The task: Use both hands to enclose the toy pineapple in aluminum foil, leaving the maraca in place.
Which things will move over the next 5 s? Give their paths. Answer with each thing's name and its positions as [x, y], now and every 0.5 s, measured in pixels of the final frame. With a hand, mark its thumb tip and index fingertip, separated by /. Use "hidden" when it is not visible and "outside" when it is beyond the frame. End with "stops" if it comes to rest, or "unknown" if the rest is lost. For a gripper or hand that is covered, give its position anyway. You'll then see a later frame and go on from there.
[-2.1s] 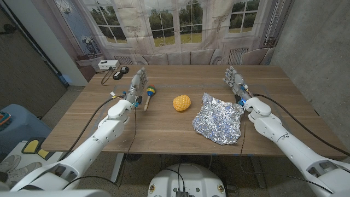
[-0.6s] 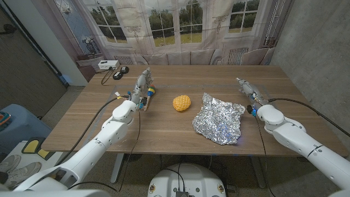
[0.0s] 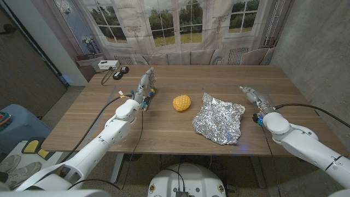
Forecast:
aluminum foil sheet: [218, 119] [218, 119] [218, 119] [218, 119] [218, 119] [217, 120] [220, 127] [221, 128] [215, 120] [208, 112] [201, 106]
right robot hand: [244, 95]/[240, 87] [247, 100]/[240, 92] [247, 104]/[239, 98] [244, 107]/[237, 101] [242, 109]/[239, 104] [240, 109]/[239, 106] [239, 111]/[240, 107] [239, 109]/[240, 106] [236, 102]/[237, 99] [229, 95]/[230, 91] [222, 89]/[222, 85]

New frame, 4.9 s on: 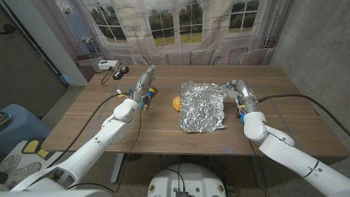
aluminum foil sheet: [202, 107] [196, 102] [192, 99] [190, 97] [190, 98] [189, 99] [187, 97] stops
left robot hand: [149, 73]/[154, 65] [147, 73]/[151, 64] [151, 75]/[152, 65] [166, 75]/[159, 67] [169, 81]/[167, 68] [166, 82]/[167, 76] [164, 78]/[163, 73] [164, 78]/[163, 75] [163, 78]/[162, 75] [163, 79]/[161, 76] [162, 80]/[159, 77]
right robot hand: [223, 90]/[224, 86] [216, 85]/[217, 81] [211, 82]/[212, 78] [209, 80]/[211, 77] [209, 80]/[211, 77] [209, 80]/[209, 76] [208, 80]/[208, 76] [213, 76]/[219, 68] [210, 78]/[216, 68] [201, 86]/[205, 73] [193, 94]/[195, 79]

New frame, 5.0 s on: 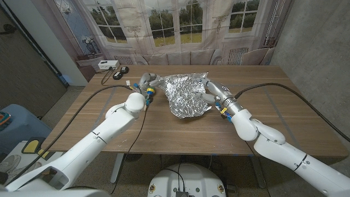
aluminum foil sheet: [186, 94] [185, 94] [183, 92] [182, 94] [181, 95] [180, 98] [180, 99] [181, 100] stops
left robot hand: [162, 80]/[159, 77] [160, 84]/[156, 80] [158, 84]/[155, 80] [157, 85]/[155, 82] [156, 85]/[154, 83] [156, 86]/[154, 83] [157, 86]/[155, 83] [162, 81]/[158, 75] [169, 72]/[164, 62] [177, 64]/[169, 49] [176, 75]/[173, 62]
right robot hand: [193, 94]/[195, 79] [186, 98]/[187, 82] [183, 100]/[184, 85] [179, 101]/[181, 87] [175, 102]/[178, 90] [175, 103]/[179, 93] [177, 104]/[184, 94] [179, 104]/[186, 94] [181, 105]/[186, 93] stops

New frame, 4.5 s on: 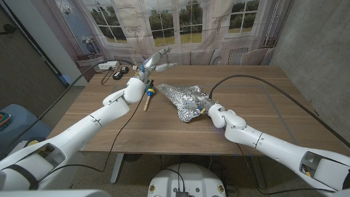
aluminum foil sheet: [183, 101] [183, 101] [184, 102] [185, 103] [186, 103] [188, 103] [189, 103] [190, 102] stops
left robot hand: [177, 64]/[169, 49] [176, 75]/[173, 62] [174, 85]/[177, 76] [174, 89]/[176, 81] [173, 92]/[175, 86] [175, 94]/[177, 87] [176, 96]/[178, 87] [177, 97]/[180, 88] [177, 97]/[180, 87] [177, 95]/[179, 85] [177, 93]/[178, 83]

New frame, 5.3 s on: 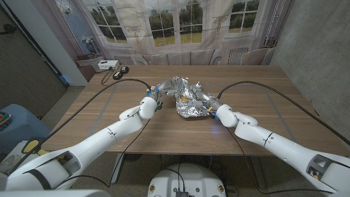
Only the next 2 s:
left robot hand: [177, 92]/[177, 82] [177, 91]/[178, 80] [178, 89]/[178, 79] [179, 78]/[173, 67] [174, 68]/[168, 59]
right robot hand: [188, 103]/[192, 89] [189, 102]/[194, 88] [192, 98]/[194, 85] [197, 90]/[194, 80] [197, 79]/[199, 74]

